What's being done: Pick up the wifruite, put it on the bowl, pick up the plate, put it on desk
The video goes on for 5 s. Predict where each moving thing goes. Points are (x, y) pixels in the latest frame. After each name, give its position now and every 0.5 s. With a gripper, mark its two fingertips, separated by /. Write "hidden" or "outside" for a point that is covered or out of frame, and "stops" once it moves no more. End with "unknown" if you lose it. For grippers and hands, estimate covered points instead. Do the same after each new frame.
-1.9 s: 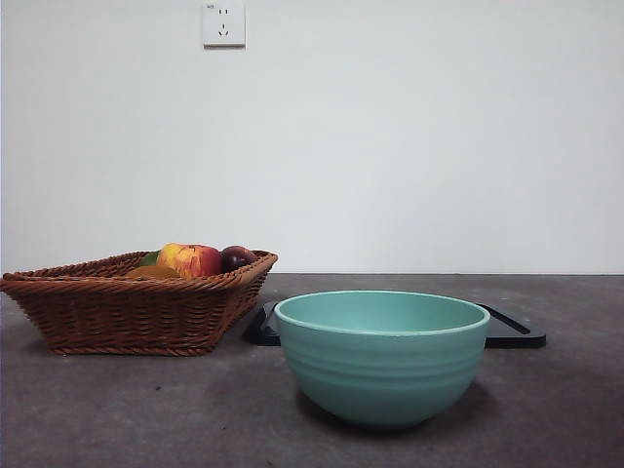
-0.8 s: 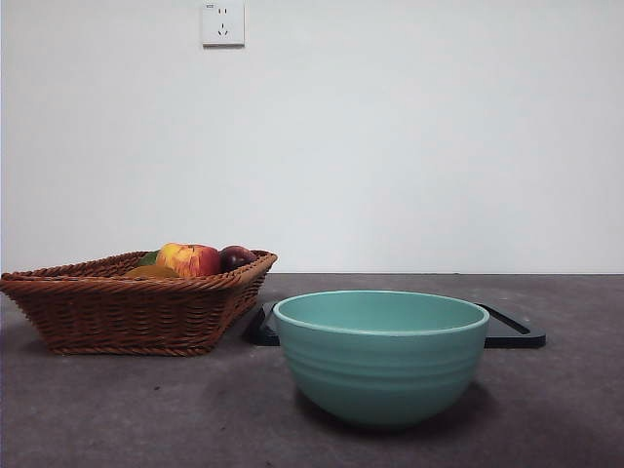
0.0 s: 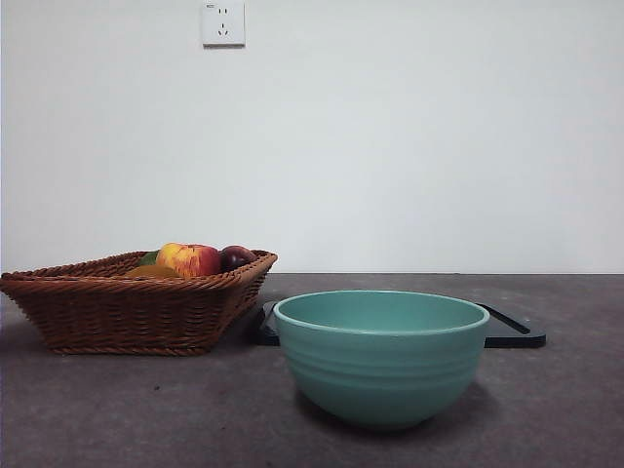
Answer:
brown kiwi fruit: (152, 291) (152, 291) (152, 291) (152, 291) (152, 291) (152, 291) (152, 291) (149, 291) (192, 140) (333, 180) (379, 323)
left gripper: outside outside outside outside (61, 131)/(135, 82) (103, 228)/(178, 214) (118, 287)/(188, 283) (128, 292)/(177, 289) (167, 128)/(229, 131) (305, 170)/(381, 168) (355, 312)/(431, 331)

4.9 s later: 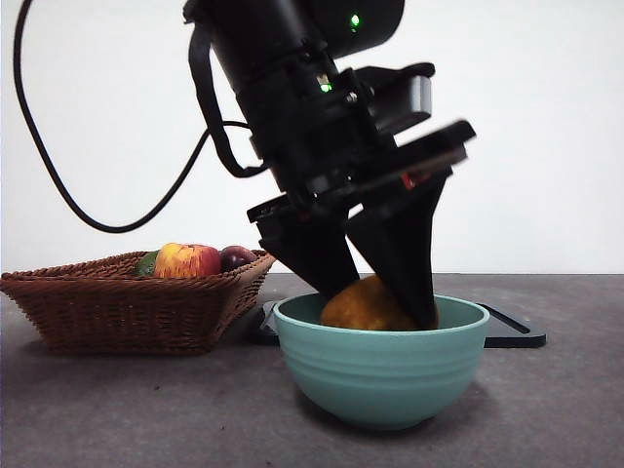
brown kiwi fruit: (378, 318) (388, 357) (393, 358) (393, 358) (393, 358) (393, 358) (393, 358) (394, 357) (397, 357) hidden (391, 287)
teal bowl: (381, 357) (381, 357) (381, 357) (381, 357) (381, 357) (381, 357) (381, 357) (383, 357) (381, 314) (376, 267) (381, 289)
left gripper: (353, 308)/(430, 329) (366, 335)/(434, 347) (337, 158)/(401, 132) (184, 87)/(232, 49) (84, 66)/(122, 5) (72, 95)/(109, 12) stops
right gripper: outside outside outside outside outside outside (454, 236)/(509, 266) (438, 319)/(467, 321) (432, 290)/(444, 290) (423, 248)/(432, 250) (419, 277)/(437, 280)

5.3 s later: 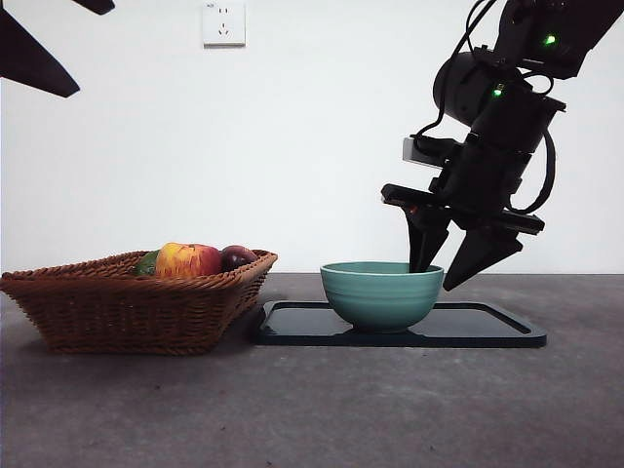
left gripper: (75, 93)/(110, 11) (75, 93)/(110, 11) (76, 93)/(111, 11) (76, 93)/(111, 11) (81, 89)/(115, 9) (101, 74)/(129, 1) (220, 73)/(258, 16) (329, 161)/(366, 138) (369, 264)/(405, 260) (371, 297)/(409, 293) (367, 267)/(400, 263)
right gripper: (413, 283)/(447, 290) (458, 72)/(499, 88) (525, 20)/(558, 32) (594, 93)/(622, 128) (593, 80)/(622, 117) (593, 80)/(622, 117) (592, 78)/(622, 115) (589, 71)/(622, 110) (610, 83)/(622, 120) (608, 79)/(622, 116) (607, 77)/(622, 114)

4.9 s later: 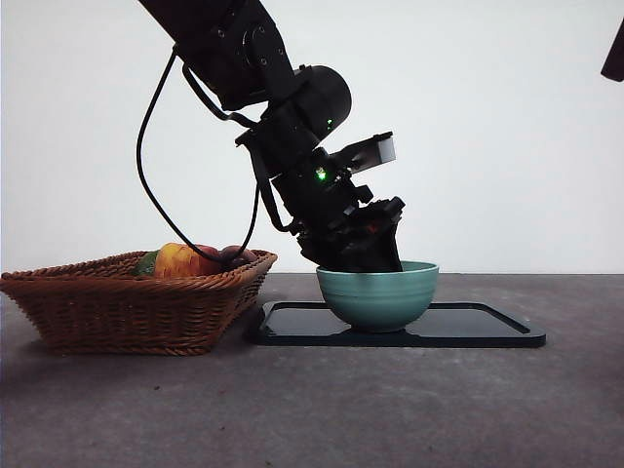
brown kiwi fruit: hidden (355, 143) hidden (133, 160) (138, 271) (144, 293) stops
left gripper: (374, 301)/(405, 297) (337, 136)/(380, 133) outside (107, 149)/(165, 151) (114, 264)/(170, 264) (108, 256)/(171, 251) (105, 149)/(164, 117) (100, 72)/(150, 12) (87, 66)/(132, 3) (83, 64)/(127, 0) (83, 64)/(127, 0)
right gripper: (607, 78)/(622, 115) (607, 74)/(622, 112) (608, 54)/(622, 95) (592, 44)/(622, 89) (589, 42)/(622, 88) (589, 42)/(622, 88) (586, 40)/(622, 86) (563, 42)/(607, 89) (524, 52)/(576, 98) (463, 126)/(514, 154) (423, 227)/(462, 240)

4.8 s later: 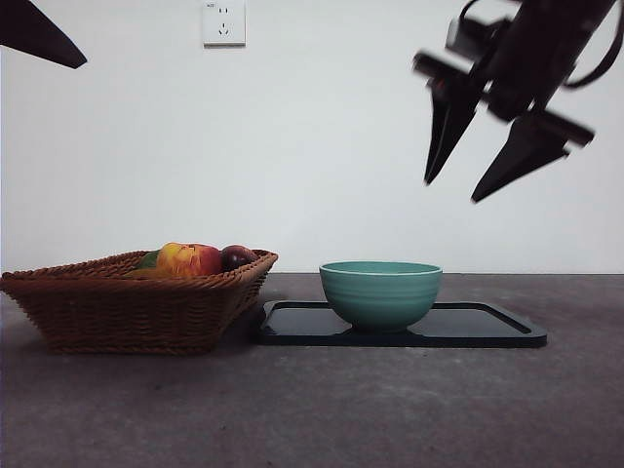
teal bowl: (380, 294) (380, 294) (380, 282) (401, 199) (418, 180) (415, 321) (400, 355) (395, 358) stops
left gripper: (83, 64)/(127, 0) (83, 64)/(127, 0) (83, 64)/(127, 0) (83, 64)/(127, 0) (83, 64)/(127, 0) (83, 64)/(127, 0) (83, 64)/(127, 0) (83, 64)/(127, 0) (83, 64)/(127, 0) (84, 61)/(124, 2) (96, 31)/(105, 17)
right gripper: (427, 183)/(474, 201) (417, 278)/(448, 285) (426, 266)/(432, 267) (456, 172)/(466, 175) (478, 143)/(491, 148) (473, 282)/(487, 288) (458, 308)/(481, 314) (454, 207)/(497, 223) (494, 32)/(533, 70) (530, 1)/(561, 45) (538, 14)/(549, 25)

